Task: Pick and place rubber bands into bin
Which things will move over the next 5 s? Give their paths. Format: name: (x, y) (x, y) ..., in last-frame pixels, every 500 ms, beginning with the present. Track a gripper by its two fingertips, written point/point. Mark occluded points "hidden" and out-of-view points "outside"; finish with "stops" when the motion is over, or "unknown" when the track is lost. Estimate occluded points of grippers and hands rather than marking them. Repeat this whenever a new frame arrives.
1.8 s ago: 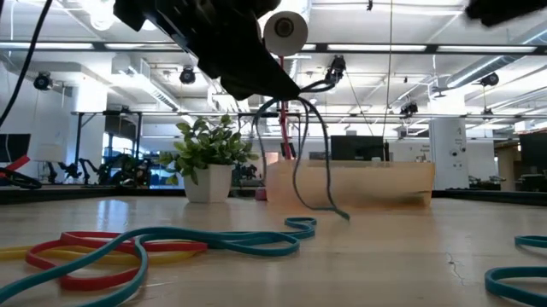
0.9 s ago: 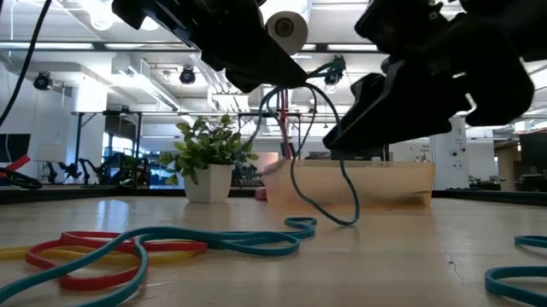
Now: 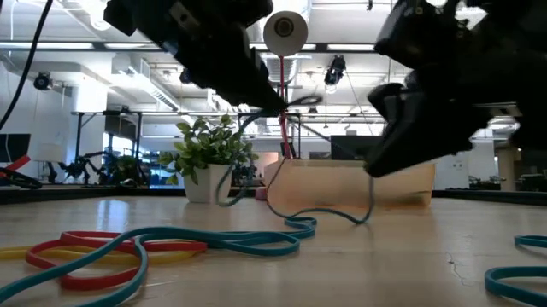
teal rubber band: (320, 175) (326, 184) (325, 200) (320, 217) stops
teal rubber band: (255, 147) (253, 164) (256, 192) (261, 219) stops
robot's left gripper: (284, 110)/(284, 110) (273, 127)/(273, 127) (281, 119)/(280, 116) (267, 183)/(265, 183) (285, 202)/(284, 204) (289, 196)/(289, 198) (287, 199)/(287, 201) (302, 219)/(301, 221) (297, 229)/(297, 229) (308, 177)/(308, 177) (290, 171)/(290, 171)
robot's right gripper: (368, 173)/(368, 173) (427, 144)/(427, 144) (423, 143)/(423, 143) (420, 132)/(410, 133) (427, 126)/(414, 130) (433, 124)/(421, 128) stops

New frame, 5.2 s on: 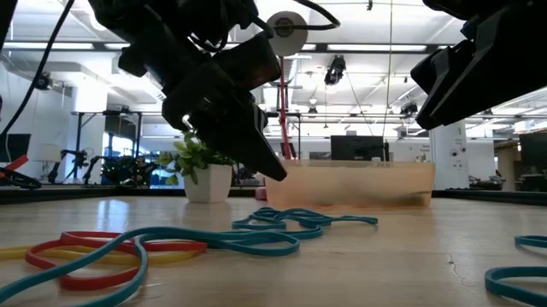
teal rubber band: (323, 217) (323, 217) (323, 217) (324, 216) (327, 212) (330, 209) (325, 166) (326, 134) (314, 140) (315, 155) (335, 190)
robot's left gripper: (283, 177)/(283, 177) (287, 169)/(285, 169) (295, 203)/(289, 202) (307, 216)/(302, 216) (303, 219)/(301, 220) (304, 214)/(304, 214) (329, 142)/(329, 142) (335, 96)/(335, 96) (321, 112)/(321, 112) (319, 119)/(319, 119) (318, 115)/(323, 115)
robot's right gripper: (433, 123)/(422, 126) (432, 123)/(421, 126) (431, 120)/(420, 124) (431, 119)/(419, 124) (430, 120)/(420, 123) (430, 120)/(420, 123) (429, 120)/(421, 123) (430, 121)/(421, 124) (432, 127)/(424, 130) (435, 141)/(426, 141) (453, 145)/(441, 146)

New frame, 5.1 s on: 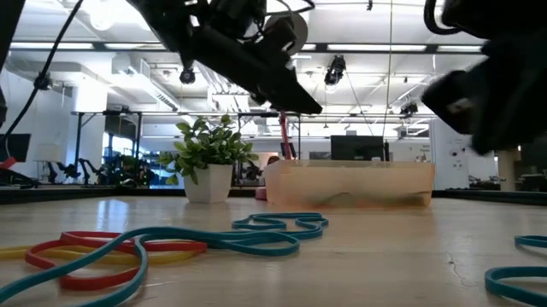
teal rubber band: (523, 271) (523, 271) (523, 271) (523, 271) (523, 271) (522, 271) (511, 245) (452, 176) (407, 101) (386, 90) (381, 105)
robot's left gripper: (316, 112)/(320, 111) (310, 100)/(309, 95) (305, 110)/(303, 105) (305, 110)/(303, 105) (303, 112)/(301, 108) (303, 112)/(301, 108) (303, 112)/(301, 108) (297, 119)/(294, 115) (293, 124)/(289, 120) stops
robot's right gripper: (492, 149)/(477, 152) outside outside outside outside outside (541, 241)/(541, 241) (450, 138)/(450, 138) (404, 59)/(404, 59) (382, 67)/(382, 67) (377, 88)/(377, 88)

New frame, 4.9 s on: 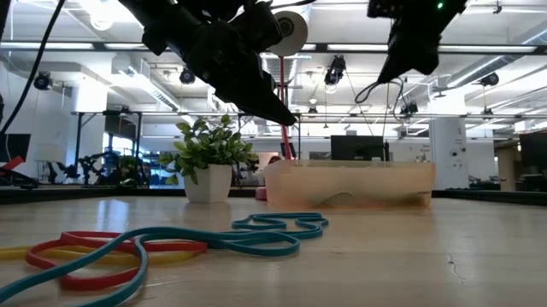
teal rubber band: (383, 98) (374, 134) (367, 158) (367, 189) (368, 196) stops
teal rubber band: (144, 259) (144, 259) (144, 259) (144, 259) (144, 259) (144, 259) (144, 259) (144, 259) (144, 260) (147, 257) (150, 250)
robot's left gripper: (294, 124)/(290, 120) (295, 122)/(291, 119) (295, 128)/(291, 124) (295, 129)/(291, 126) (268, 135)/(255, 127) (196, 133)/(165, 114) (219, 163)/(188, 153) (224, 198)/(196, 198) (211, 231)/(180, 239) (202, 243)/(175, 252) (189, 241)/(188, 241)
robot's right gripper: (381, 82)/(381, 82) (369, 117)/(369, 117) (362, 137)/(362, 137) (355, 146)/(359, 145) (370, 139)/(363, 143) (421, 114)/(403, 117) (483, 38)/(455, 48) (485, 32)/(457, 45) stops

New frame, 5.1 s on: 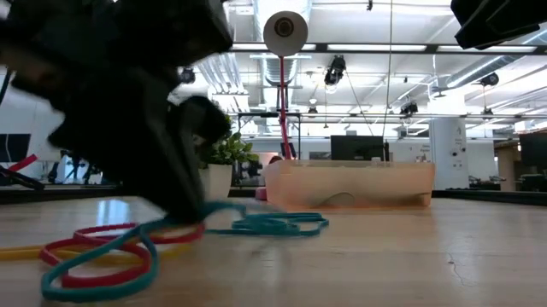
teal rubber band: (150, 247) (167, 200) (169, 223) (283, 108) (309, 99) (325, 108) (318, 131) (323, 157) (329, 196) stops
teal rubber band: (262, 226) (263, 192) (258, 233) stops
robot's left gripper: (194, 221)/(194, 221) (207, 149)/(207, 149) (211, 157)/(211, 157) (298, 38)/(298, 38) (316, 45)/(316, 45) (314, 74)/(314, 74) (312, 101)/(312, 101) (316, 126)/(316, 126) (313, 123)/(317, 127) (304, 123)/(305, 123) (273, 105)/(264, 101)
robot's right gripper: (484, 34)/(460, 46) (485, 35)/(461, 46) (486, 35)/(462, 46) (485, 35)/(463, 45) (486, 37)/(463, 47) (484, 39)/(465, 47) (484, 43)/(465, 49) (482, 47)/(468, 52) (482, 48)/(468, 52) outside outside

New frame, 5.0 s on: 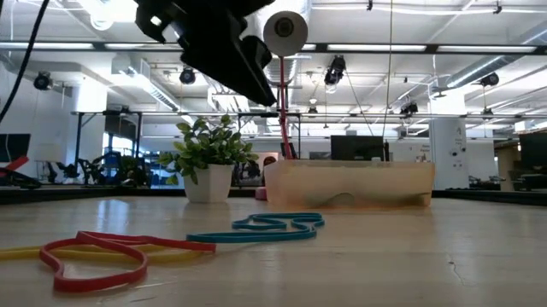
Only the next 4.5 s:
robot's left gripper: (273, 105)/(264, 101) (280, 92)/(270, 87) (286, 87)/(278, 81) (282, 93)/(273, 88) stops
robot's right gripper: outside outside outside outside outside outside outside outside outside (524, 13)/(524, 13)

